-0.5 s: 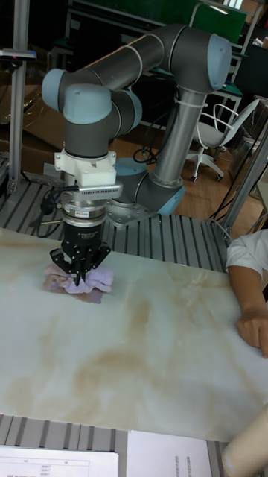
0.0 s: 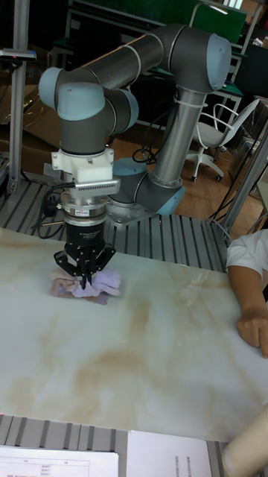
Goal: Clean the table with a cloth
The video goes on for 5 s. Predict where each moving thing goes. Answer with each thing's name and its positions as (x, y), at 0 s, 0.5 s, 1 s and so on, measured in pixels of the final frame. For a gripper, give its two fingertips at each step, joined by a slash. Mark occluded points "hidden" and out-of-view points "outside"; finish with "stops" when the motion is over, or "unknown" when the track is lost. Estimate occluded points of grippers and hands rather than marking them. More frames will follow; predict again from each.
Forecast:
light purple cloth: (86, 285) (108, 297) (129, 309) (136, 320) (135, 327) (126, 329) (118, 325) (112, 312) (108, 301) (98, 290) (88, 278)
black two-finger gripper: (83, 289)/(90, 287) (106, 303)/(113, 300) (129, 316)/(136, 313) (136, 328)/(144, 325) (134, 335)/(141, 332) (122, 335)/(129, 333) (113, 330)/(120, 327) (107, 315)/(113, 313) (102, 304)/(108, 301) (92, 293)/(98, 290) (82, 282)/(88, 278)

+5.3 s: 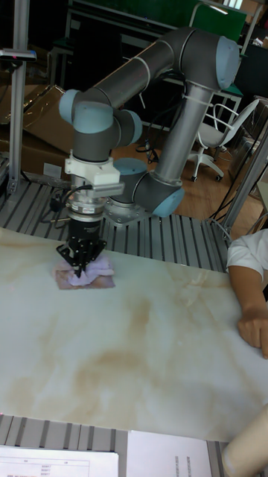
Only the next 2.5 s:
light purple cloth: (85, 273) (89, 289) (93, 302) (96, 306) (99, 310) (100, 312)
black two-finger gripper: (78, 277)/(84, 274) (89, 297)/(95, 293) (98, 313)/(104, 308) (91, 300)/(107, 292) (84, 286)/(110, 276) (80, 278)/(112, 266)

